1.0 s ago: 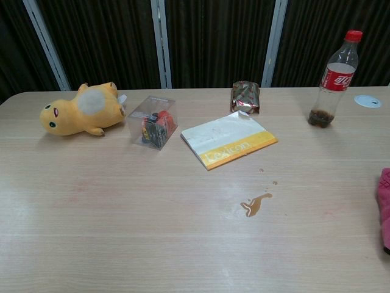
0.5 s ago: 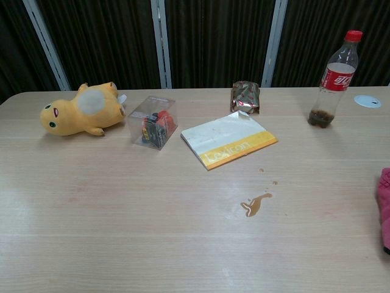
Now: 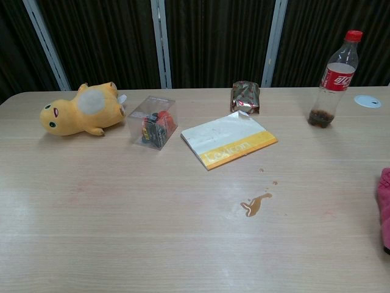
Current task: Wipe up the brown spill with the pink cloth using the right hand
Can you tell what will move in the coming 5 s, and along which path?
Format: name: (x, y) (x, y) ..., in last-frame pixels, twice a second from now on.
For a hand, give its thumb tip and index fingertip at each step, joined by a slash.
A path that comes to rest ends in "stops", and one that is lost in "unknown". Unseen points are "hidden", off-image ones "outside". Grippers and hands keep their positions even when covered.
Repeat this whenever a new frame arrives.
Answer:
pink cloth: (386, 206) (386, 206) (386, 206) (386, 202) (383, 206) (360, 199) (321, 200) (276, 208) (234, 213) (228, 209) (268, 185)
right robot hand: outside (381, 175)/(389, 167) outside outside outside (364, 203)/(350, 175) (328, 206)/(315, 179) (286, 212)/(273, 186) (247, 215)/(234, 189) (241, 212)/(230, 186) (279, 188)/(268, 163)

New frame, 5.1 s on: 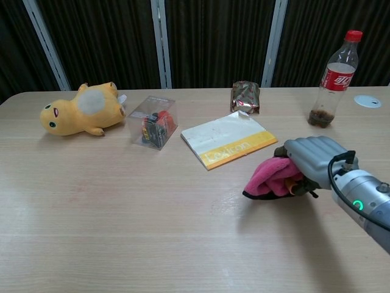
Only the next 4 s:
pink cloth: (277, 179) (309, 155) (298, 162) (275, 182) (256, 195) (299, 172) (367, 146) (361, 165) (351, 175)
right robot hand: (288, 183)/(277, 158) (319, 159)/(309, 136) (308, 166)/(298, 143) (285, 185)/(276, 163) (268, 200)/(258, 175) (311, 177)/(299, 151) (370, 146)/(357, 120) outside outside

